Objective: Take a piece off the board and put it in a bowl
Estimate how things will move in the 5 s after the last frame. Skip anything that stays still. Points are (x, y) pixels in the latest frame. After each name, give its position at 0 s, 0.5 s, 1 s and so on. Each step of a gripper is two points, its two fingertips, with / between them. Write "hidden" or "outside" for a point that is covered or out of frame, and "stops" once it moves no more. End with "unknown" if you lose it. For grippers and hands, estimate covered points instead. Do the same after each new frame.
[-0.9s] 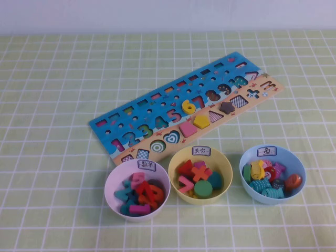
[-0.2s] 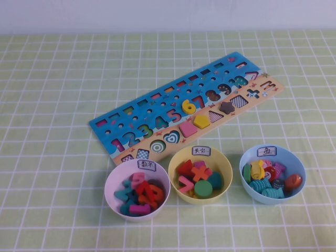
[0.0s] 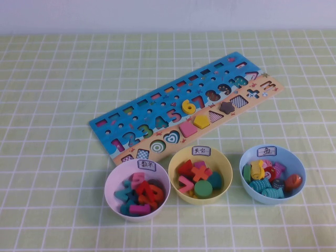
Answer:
robot's right gripper: outside outside outside outside (297, 126)/(297, 126) (216, 97)/(217, 96) (200, 118)/(214, 108) (201, 126)/(214, 115) (200, 121)/(212, 109) (201, 126)/(211, 116) (202, 125)/(210, 116)

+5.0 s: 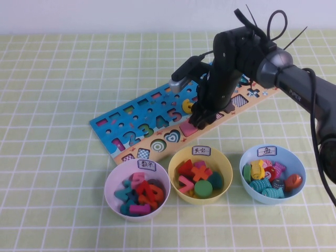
robot's right gripper: (202, 125)/(210, 116) (205, 114)/(213, 105) (184, 106)/(191, 95) (194, 172)/(200, 160) (200, 151)/(202, 147) (272, 171)/(272, 171) (333, 193)/(333, 193) outside outside outside outside

